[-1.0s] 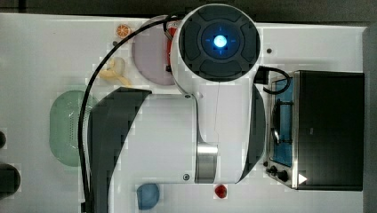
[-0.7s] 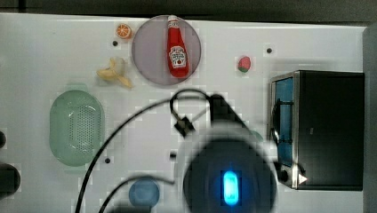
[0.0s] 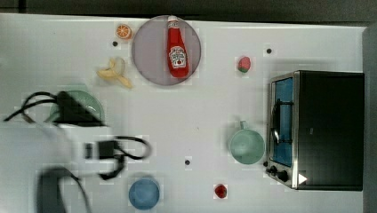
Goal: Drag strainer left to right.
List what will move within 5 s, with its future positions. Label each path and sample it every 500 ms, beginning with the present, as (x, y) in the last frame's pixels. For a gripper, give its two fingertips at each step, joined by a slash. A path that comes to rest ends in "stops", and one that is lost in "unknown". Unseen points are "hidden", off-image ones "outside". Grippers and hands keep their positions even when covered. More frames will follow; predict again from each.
green oval strainer: (77, 128) (77, 128) (77, 128) (77, 128) (79, 129) (94, 129) (111, 127) (138, 131) (159, 129) (180, 129) (199, 128)
gripper: (118, 159)/(88, 132) (68, 165)/(52, 138) (67, 156)/(61, 128) (87, 145)/(86, 120) (96, 146)/(95, 123) (114, 145)/(114, 122) (129, 137)/(130, 113) (155, 143)/(157, 120) (176, 139)/(176, 116) (195, 141)/(195, 118) (213, 141)/(214, 118)

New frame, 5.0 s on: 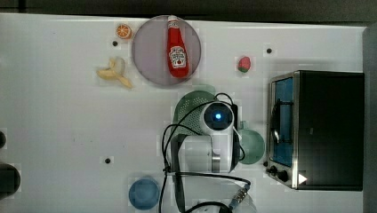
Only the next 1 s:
gripper: (212, 141)/(213, 118) (214, 143)/(214, 120) (209, 138)/(201, 109)

